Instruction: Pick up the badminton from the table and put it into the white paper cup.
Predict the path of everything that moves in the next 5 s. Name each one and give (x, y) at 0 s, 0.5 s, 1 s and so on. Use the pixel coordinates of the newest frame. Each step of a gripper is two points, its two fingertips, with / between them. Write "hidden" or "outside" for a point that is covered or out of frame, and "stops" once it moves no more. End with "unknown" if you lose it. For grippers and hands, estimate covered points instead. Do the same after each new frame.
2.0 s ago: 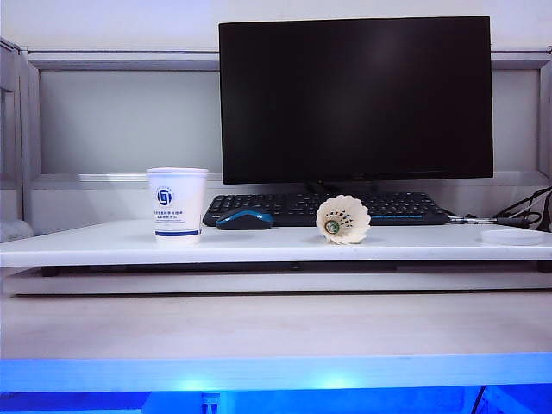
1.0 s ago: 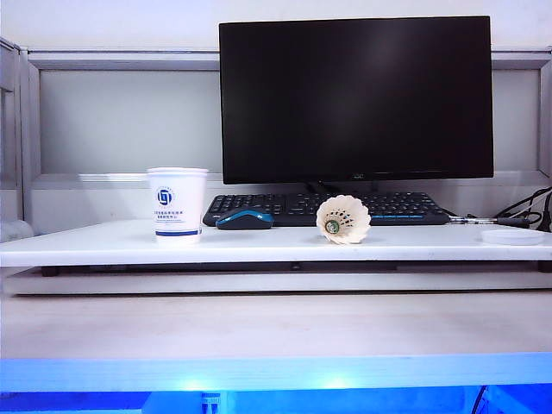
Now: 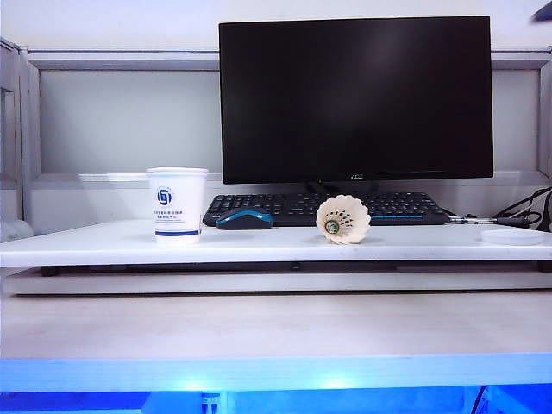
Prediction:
white badminton shuttlecock: (343, 219) (343, 219) (343, 219) (344, 219) (348, 218) (343, 213) (340, 166) (314, 90) (251, 47) (196, 75) (189, 116)
robot's right gripper: outside/(534, 7) (417, 53)/(469, 104) (342, 195)/(397, 227) (328, 214)/(381, 238) (353, 233)/(364, 237) (354, 230)/(357, 231) (350, 177)/(352, 178) (336, 101)/(338, 103) (267, 52)/(269, 54) (206, 86)/(209, 88) (199, 145)/(202, 147)

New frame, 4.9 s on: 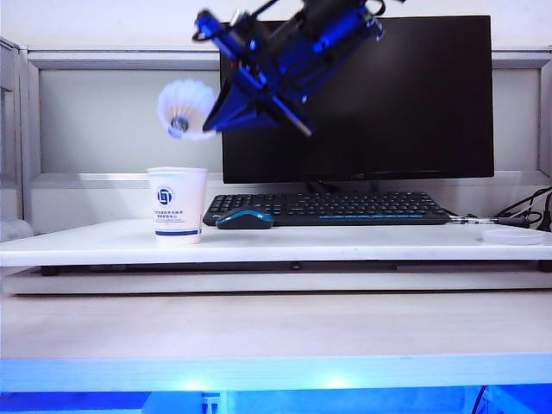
white badminton shuttlecock: (187, 110) (192, 133) (198, 178) (200, 190) stops
white paper cup: (178, 204) (178, 204) (196, 204) (202, 204) stops
robot's right gripper: (200, 125)/(202, 127) (202, 149)/(204, 151) (191, 130)/(213, 148) (195, 117)/(223, 139) (198, 66)/(241, 98) outside/(328, 21) outside outside outside outside outside

